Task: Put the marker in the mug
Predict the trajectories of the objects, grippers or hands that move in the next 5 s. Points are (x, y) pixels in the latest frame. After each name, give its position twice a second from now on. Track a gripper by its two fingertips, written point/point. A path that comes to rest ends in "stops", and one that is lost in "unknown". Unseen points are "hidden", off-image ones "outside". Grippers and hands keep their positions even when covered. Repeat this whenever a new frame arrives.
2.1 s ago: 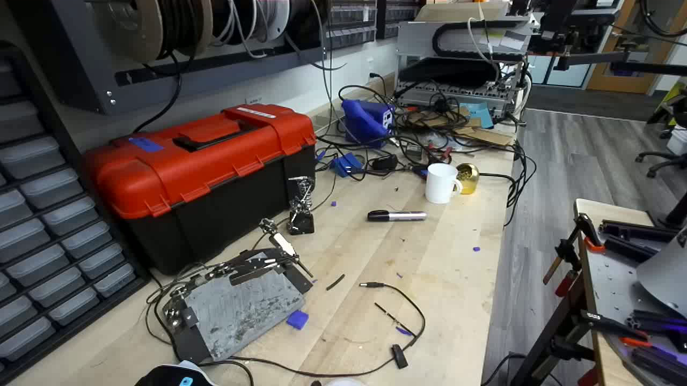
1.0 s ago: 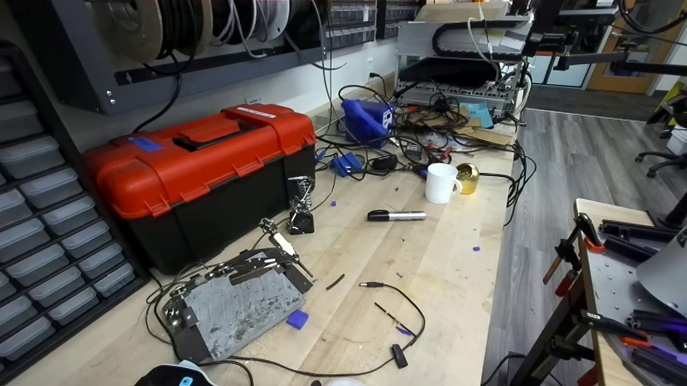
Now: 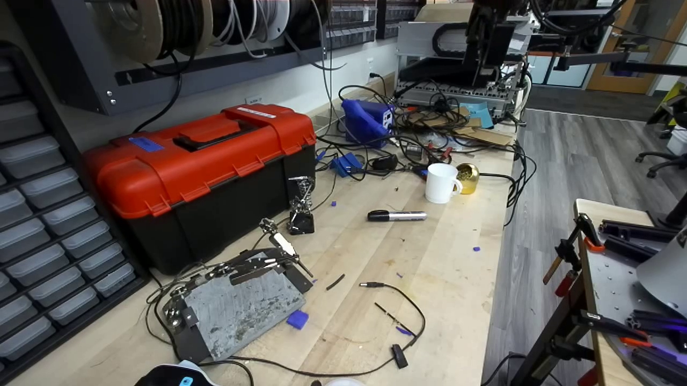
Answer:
gripper: (467, 66)/(477, 86) (453, 102)/(470, 121) (452, 119)/(471, 139) (447, 122)/(465, 142) (420, 134)/(434, 154) (394, 147)/(404, 167) (381, 161)/(388, 180) (382, 175)/(389, 195) (383, 184)/(389, 204) (384, 187)/(390, 207) (387, 195)/(393, 214)

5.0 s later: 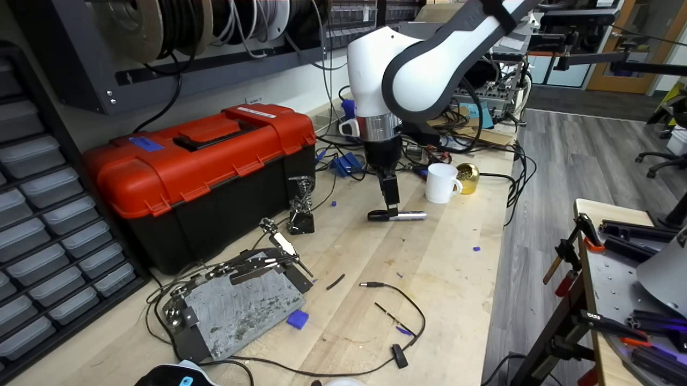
gray marker with black cap: (396, 216) (396, 216) (396, 216) (396, 215) (395, 210) (395, 198) (399, 182) (409, 173) (421, 165) (422, 158) (424, 151)
gripper: (387, 195)/(393, 214) (384, 206)/(391, 225) (385, 213)/(391, 228) (385, 215)/(387, 219) (385, 214)/(386, 218) (384, 199)/(385, 203) (387, 182)/(388, 185) (395, 171)/(396, 174) (415, 156)/(415, 159) (416, 140)/(416, 143) (415, 141)/(414, 143)

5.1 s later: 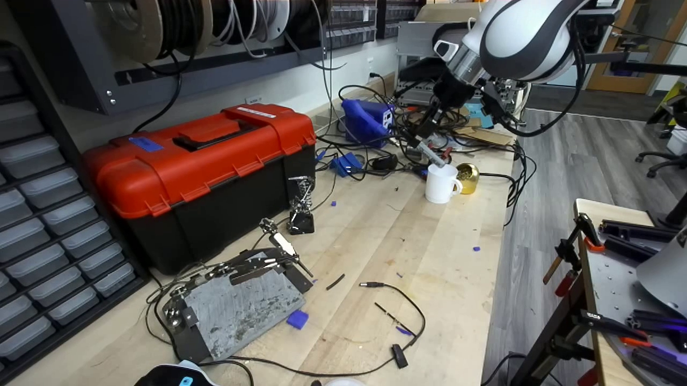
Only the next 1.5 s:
gray marker with black cap: (424, 149) (428, 157) (431, 166) (434, 172)

